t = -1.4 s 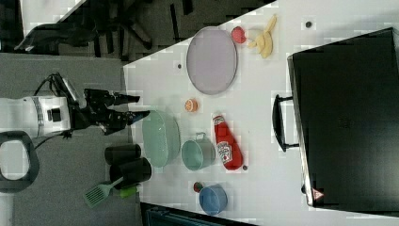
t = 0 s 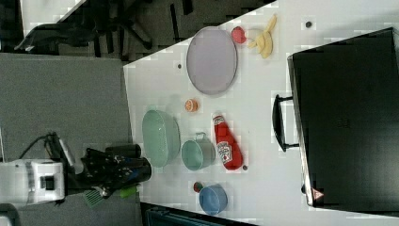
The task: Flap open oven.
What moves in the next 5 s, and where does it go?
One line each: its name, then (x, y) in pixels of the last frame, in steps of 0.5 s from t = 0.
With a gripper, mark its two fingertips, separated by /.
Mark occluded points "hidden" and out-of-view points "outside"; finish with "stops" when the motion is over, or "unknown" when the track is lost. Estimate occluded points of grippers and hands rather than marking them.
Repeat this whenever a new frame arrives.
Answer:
oven door with black handle: (294, 122) (294, 122) (294, 122) (294, 122) (294, 122) (294, 122) (294, 122) (289, 122) (286, 121) (283, 120) (282, 120)
black robot gripper: (141, 161)/(147, 169) (176, 154)/(182, 160) (212, 145)/(218, 150) (250, 132)/(256, 135) (273, 127)/(280, 129) (286, 126)/(294, 126) (288, 128)/(297, 127) (281, 127)/(289, 127) (275, 127)/(281, 127) (269, 127)/(272, 127) (267, 128)/(270, 128)

